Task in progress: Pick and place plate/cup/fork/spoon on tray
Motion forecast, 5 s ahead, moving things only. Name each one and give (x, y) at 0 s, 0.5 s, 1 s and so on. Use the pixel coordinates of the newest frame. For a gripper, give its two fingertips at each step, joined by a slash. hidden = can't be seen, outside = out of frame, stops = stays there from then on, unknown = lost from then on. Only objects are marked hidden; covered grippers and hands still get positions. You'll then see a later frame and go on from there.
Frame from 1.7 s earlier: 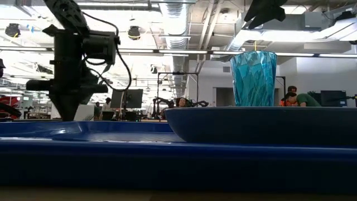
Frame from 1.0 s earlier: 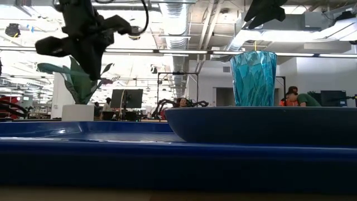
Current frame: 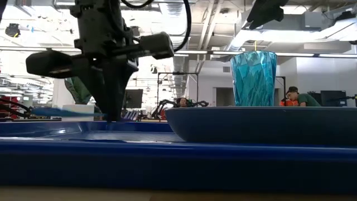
iridescent fork with blue handle: (84, 114) (88, 121) (89, 123) (111, 131) (118, 134) stops
robot's left gripper: (114, 121)/(114, 121) (113, 126)/(114, 126) (115, 128)/(116, 128) (112, 130)/(123, 129) (97, 103)/(116, 100) outside outside outside outside outside outside

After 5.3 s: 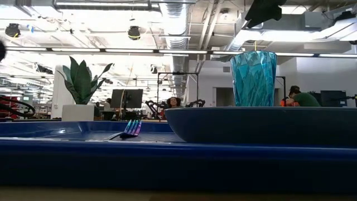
silver spoon with blue handle: hidden (25, 61) (64, 69) (62, 95) (61, 112) (65, 121) (69, 123) (73, 125) (78, 126) (83, 126) (88, 128)
robot's left gripper: outside (12, 69)/(13, 69) (86, 73)/(86, 73) (87, 94)/(87, 94) (85, 113)/(85, 113) (84, 121)/(85, 121) (91, 127)/(92, 127) (86, 127)/(86, 127) (86, 128)/(86, 128) (86, 128)/(87, 128) (89, 128)/(96, 127)

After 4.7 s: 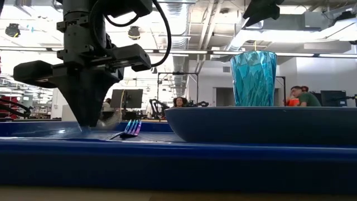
silver spoon with blue handle: (85, 127) (90, 130) stops
robot's left gripper: (86, 128)/(90, 128) (89, 127)/(98, 126) (105, 88)/(120, 82) (124, 14)/(129, 4) (77, 0)/outside (73, 27)/(75, 19) (85, 67)/(88, 60) (88, 72)/(91, 65) stops
robot's right gripper: (244, 19)/(246, 26) (244, 19)/(246, 26) (241, 16)/(243, 24) outside outside outside (287, 4)/(284, 17) (274, 38)/(274, 48) (273, 42)/(274, 52) stops

